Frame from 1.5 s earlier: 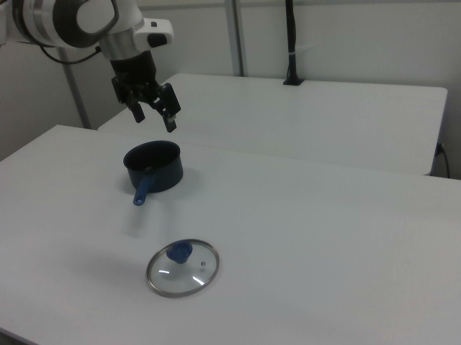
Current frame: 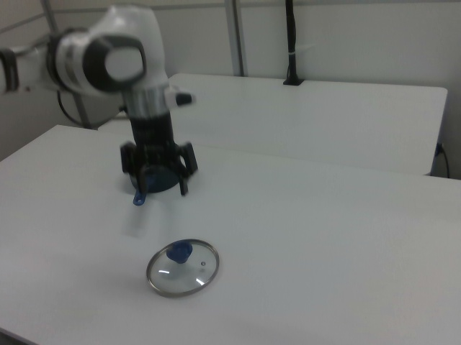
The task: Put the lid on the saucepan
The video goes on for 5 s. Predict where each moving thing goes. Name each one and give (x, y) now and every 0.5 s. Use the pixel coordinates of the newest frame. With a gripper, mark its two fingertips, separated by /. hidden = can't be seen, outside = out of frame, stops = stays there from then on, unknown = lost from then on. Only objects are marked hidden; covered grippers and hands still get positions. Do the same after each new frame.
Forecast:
glass lid with blue knob: (183, 267) (183, 267) (183, 257) (183, 206) (181, 161) (170, 151) (160, 141) (153, 142) (149, 147) (145, 153) (143, 155)
dark saucepan with blue handle: (153, 169) (153, 169) (153, 169) (153, 169) (153, 169) (153, 169) (153, 169) (153, 169) (150, 169) (146, 171) (143, 171)
gripper: (184, 193)/(146, 192) (202, 239)/(170, 234) (198, 262)/(170, 253) (195, 245)/(179, 239) (184, 154)/(173, 145) (169, 133)/(164, 122) (157, 133)/(154, 121) (154, 147)/(151, 135) (147, 151)/(144, 140) (148, 154)/(144, 135) (158, 129)/(155, 109)

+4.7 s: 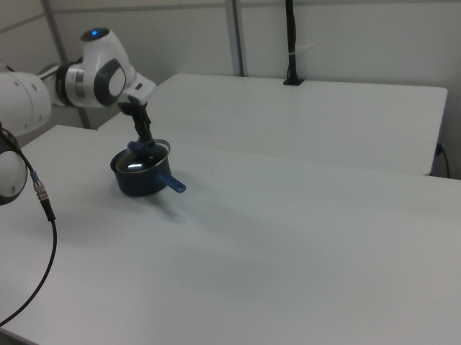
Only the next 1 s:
gripper: (153, 144)/(149, 124) (153, 121)/(147, 101) (147, 134)/(134, 116)

